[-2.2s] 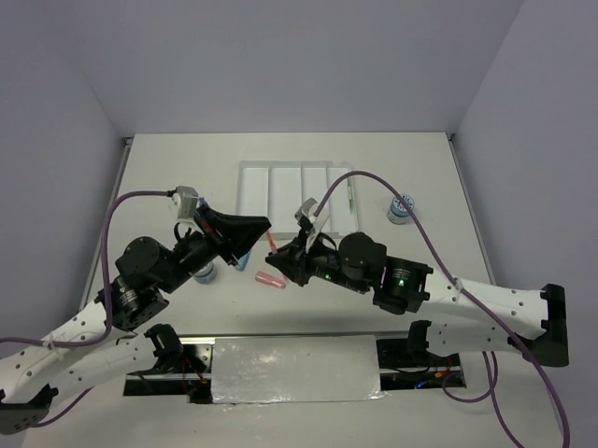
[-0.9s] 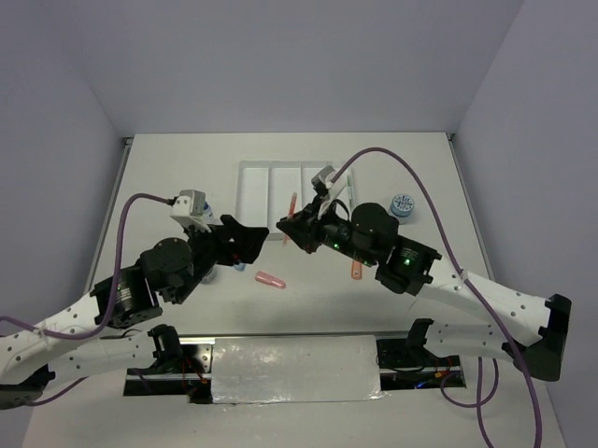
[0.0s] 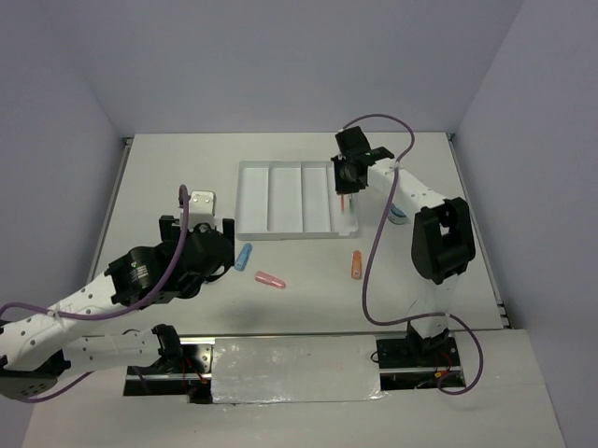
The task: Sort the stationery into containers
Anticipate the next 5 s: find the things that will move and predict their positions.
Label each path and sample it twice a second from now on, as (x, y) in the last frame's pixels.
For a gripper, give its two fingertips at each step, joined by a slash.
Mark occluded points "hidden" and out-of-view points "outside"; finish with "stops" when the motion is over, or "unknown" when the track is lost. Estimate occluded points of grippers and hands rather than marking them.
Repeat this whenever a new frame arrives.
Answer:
short orange highlighter: (356, 264) (356, 264) (356, 264) (356, 264) (351, 263) (329, 218) (314, 188) (318, 195) stops
short pink highlighter: (270, 280) (270, 280) (270, 280) (270, 280) (270, 280) (270, 280) (270, 280) (270, 280) (270, 281) (272, 279) (292, 238)
robot's left gripper: (187, 236)/(226, 239) (174, 245)/(212, 246) (158, 243)/(196, 237) (158, 244)/(195, 237) (161, 242)/(198, 237) (163, 242)/(200, 237) (165, 242)/(202, 237) (151, 246)/(188, 237) (136, 250)/(173, 237) (138, 248)/(175, 235) (143, 246)/(180, 235)
robot's right gripper: (340, 192)/(342, 192) (339, 191)/(350, 191) (341, 199)/(364, 200) (347, 267)/(370, 267) (351, 263)/(352, 263) (314, 207)/(321, 206) (305, 182)/(324, 180) (271, 237)/(296, 222) (264, 284)/(276, 267) (268, 288)/(270, 284) (292, 222)/(298, 219)

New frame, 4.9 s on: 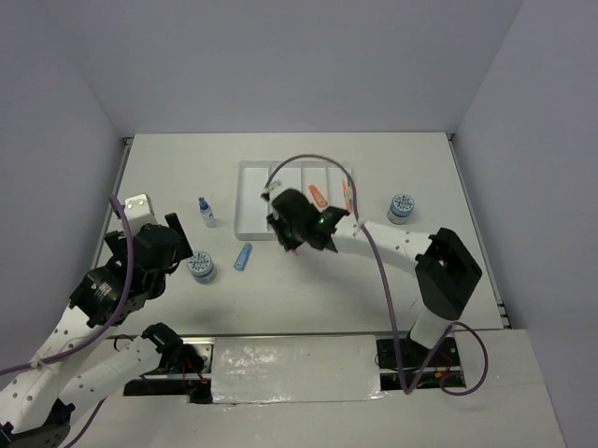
short pink highlighter: (289, 244) (314, 197) (306, 207) stops
short blue highlighter: (243, 257) (243, 257) (243, 257) (243, 257) (243, 257) (260, 246) (284, 231) (317, 196) (314, 201) stops
robot's left gripper: (142, 247)/(179, 235) (149, 244)/(186, 235) (162, 241)/(199, 236) (221, 249)/(250, 250) (228, 255)/(252, 256) (244, 264)/(253, 264) (279, 228)/(289, 229) (317, 182)/(326, 182) (296, 189)/(323, 189) (234, 166)/(269, 160) (189, 235)/(224, 236)
robot's right gripper: (283, 240)/(289, 236) (310, 192)/(316, 191) (302, 193)/(330, 187) (305, 217)/(335, 209) (310, 239)/(338, 229) (310, 241)/(339, 230) (329, 225)/(361, 220) (355, 215)/(388, 217) (354, 218)/(388, 219) (379, 205)/(410, 213) (390, 197)/(418, 206)

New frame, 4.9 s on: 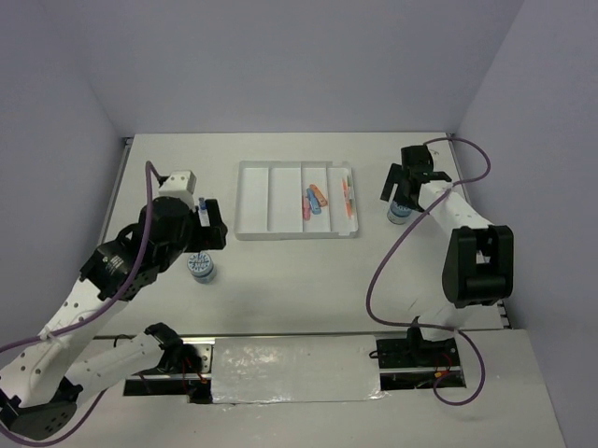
round blue jar with patterned lid: (401, 208) (401, 208) (360, 195) (298, 176) (284, 176) (286, 180) (286, 180) (286, 180) (286, 180) (286, 180) hidden
round blue jar with patterned lid: (202, 267) (202, 267) (202, 267) (202, 267) (202, 267) (202, 267) (202, 267) (202, 267) (204, 266) (235, 218) (282, 204)
robot's left gripper: (190, 228)/(225, 227) (193, 245)/(227, 250) (178, 244)/(213, 244) (166, 243)/(201, 239) (165, 244)/(200, 239) (154, 246)/(189, 238) (117, 259)/(150, 238) (119, 258)/(152, 238) (119, 257)/(152, 238) (119, 256)/(152, 236) (124, 253)/(157, 235)
robot's right gripper: (390, 200)/(419, 209) (392, 203)/(413, 210) (336, 173)/(358, 174) (286, 168)/(306, 166) (275, 172)/(294, 169) (266, 169)/(293, 163) (191, 273)/(211, 246) (189, 270)/(208, 245) (191, 270)/(206, 252) (218, 229)/(238, 213) (277, 194)/(298, 188)

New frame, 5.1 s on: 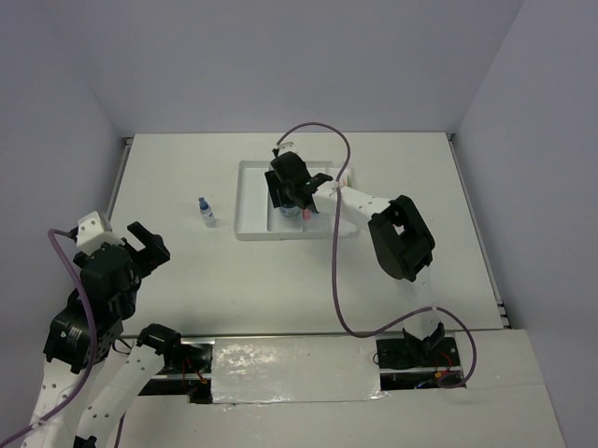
small clear bottle with blue cap: (206, 212) (206, 212) (206, 212) hidden hidden (210, 208) (227, 179) (248, 202) (260, 199) stops
robot's left gripper: (124, 253)/(158, 235) (127, 252)/(161, 235) (165, 246)/(196, 231) (188, 233)/(217, 224) (192, 210)/(215, 205) (201, 206)/(212, 203) (220, 170)/(232, 168) (241, 196)/(252, 195) (236, 193)/(263, 191) (160, 193)/(194, 180) (123, 250)/(159, 234)
robot's right gripper: (277, 198)/(297, 191) (271, 199)/(297, 192) (275, 197)/(305, 189) (290, 237)/(315, 222) (290, 243)/(314, 227) (292, 246)/(316, 229) (298, 247)/(323, 232) (302, 249)/(327, 233) (302, 249)/(328, 233) (358, 221)/(393, 216) (404, 228)/(442, 232)

